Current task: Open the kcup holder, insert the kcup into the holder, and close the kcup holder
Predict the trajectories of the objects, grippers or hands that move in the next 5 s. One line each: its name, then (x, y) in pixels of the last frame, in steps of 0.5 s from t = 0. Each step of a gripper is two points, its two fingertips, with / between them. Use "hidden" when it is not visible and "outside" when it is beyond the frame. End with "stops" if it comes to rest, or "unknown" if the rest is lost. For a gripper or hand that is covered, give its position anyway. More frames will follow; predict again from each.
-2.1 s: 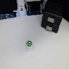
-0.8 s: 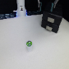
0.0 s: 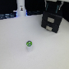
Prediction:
black k-cup holder drawer with silver handle: (52, 17) (52, 17) (52, 17) (52, 17) (52, 17) (52, 17) (52, 17) (52, 17) (52, 17) (52, 17) (52, 19)
robot gripper: (46, 10)/(56, 13) (48, 14)/(57, 17) (48, 19)/(56, 21) (47, 20)/(55, 23) (48, 20)/(55, 22) (48, 21)/(55, 23) (47, 21)/(55, 23) (47, 21)/(55, 24) (47, 22)/(54, 24) (48, 22)/(54, 24) (46, 24)/(53, 27)

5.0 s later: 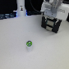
black k-cup holder drawer with silver handle: (52, 19) (52, 20) (51, 21) (51, 23) (50, 24) (50, 25) stops
robot gripper: (46, 24)/(53, 27) (46, 26)/(53, 29) (45, 28)/(52, 31) (44, 31)/(52, 35) (42, 34)/(51, 39) (39, 35)/(49, 42) (36, 37)/(45, 46) (32, 38)/(39, 50) (29, 40)/(33, 53) (28, 40)/(32, 53) (29, 39)/(32, 52)

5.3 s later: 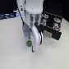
white k-cup with green lid: (29, 46) (29, 46) (29, 46) (29, 46) (29, 46) (29, 46) (30, 46) (37, 37) (43, 28) (48, 22) (51, 20)
robot gripper: (29, 39)/(33, 52) (29, 41)/(32, 53) (28, 42)/(31, 54) (28, 42)/(31, 54) (28, 42)/(31, 54) (29, 43)/(30, 51) (29, 43)/(31, 49) (36, 32)/(39, 39) (42, 24)/(46, 29) (47, 17)/(52, 20) (49, 15)/(54, 18)

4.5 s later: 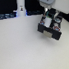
white k-cup with green lid: (48, 22) (51, 20) (53, 18) (54, 18) (54, 18) (53, 19) (53, 18) (51, 18) (51, 20) (51, 19) (51, 19)
robot gripper: (47, 17)/(52, 20) (49, 15)/(54, 18) (51, 13)/(57, 15) (52, 14)/(58, 16) (52, 14)/(58, 16) (51, 15)/(57, 17) (51, 14)/(57, 16) (49, 14)/(55, 16) (49, 16)/(55, 18) (49, 16)/(55, 18) (50, 16)/(55, 17)

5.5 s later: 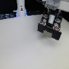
white k-cup with green lid: (52, 19) (51, 20) (51, 22) (51, 22) (50, 23) (50, 23) (50, 23) (50, 23) hidden hidden hidden
black k-cup holder drawer with silver handle: (50, 25) (50, 25) (50, 25) (50, 25) (50, 25) (50, 25) (50, 25) (50, 25) (50, 25) (51, 24) (51, 22)
robot gripper: (50, 15)/(55, 17) (49, 17)/(55, 19) (48, 18)/(54, 20) (48, 19)/(54, 21) (47, 19)/(57, 21) (46, 18)/(58, 20) (42, 21)/(54, 23) (41, 29)/(54, 33) (42, 35)/(55, 38) (45, 34)/(56, 36) (48, 32)/(58, 34)

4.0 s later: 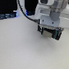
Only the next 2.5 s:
black k-cup holder drawer with silver handle: (50, 25) (51, 24) (51, 22) (51, 21) (52, 20) (52, 19)
robot gripper: (42, 35)/(55, 38) (45, 34)/(56, 36) (48, 32)/(58, 34) (51, 31)/(60, 30) (54, 28)/(62, 26) (55, 26)/(63, 24)

